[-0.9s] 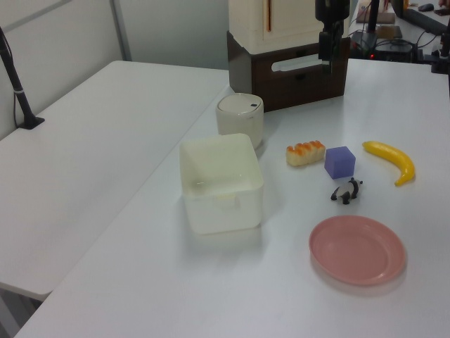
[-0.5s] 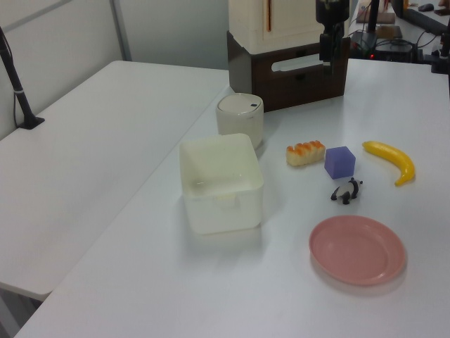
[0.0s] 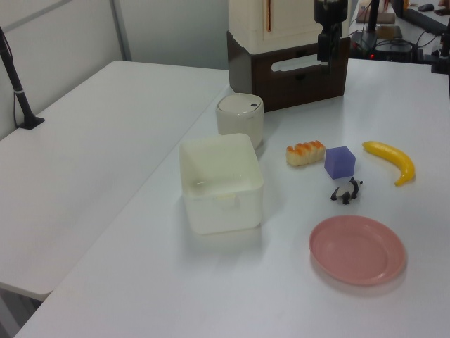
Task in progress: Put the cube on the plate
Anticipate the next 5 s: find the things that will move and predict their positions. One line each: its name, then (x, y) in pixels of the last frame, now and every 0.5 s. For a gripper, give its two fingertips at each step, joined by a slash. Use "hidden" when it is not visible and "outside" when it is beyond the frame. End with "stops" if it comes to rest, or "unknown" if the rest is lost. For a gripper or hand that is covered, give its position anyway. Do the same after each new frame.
gripper: (334, 58)/(326, 73) (332, 69)/(329, 85) (326, 98)/(328, 116) (334, 126)/(343, 144) (341, 149)/(353, 168) (342, 165)/(357, 185) (339, 170)/(354, 190) (329, 144)/(340, 164) (329, 137)/(337, 156) (331, 155)/(339, 172) (325, 152)/(331, 163)

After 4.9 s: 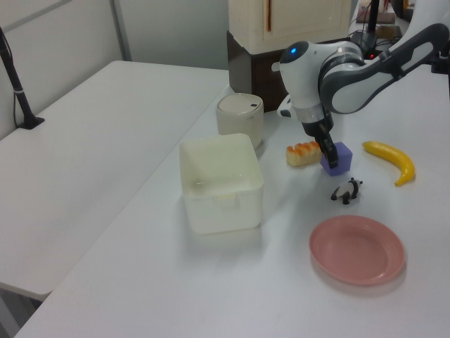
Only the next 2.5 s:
purple cube: (336, 158) (336, 178) (339, 199) (353, 227) (342, 236) (341, 235)
gripper: (328, 155)/(334, 165) (313, 156)/(319, 169) (326, 192)/(335, 207) (346, 219)/(360, 237) (327, 197)/(345, 226) (297, 103)/(296, 126)

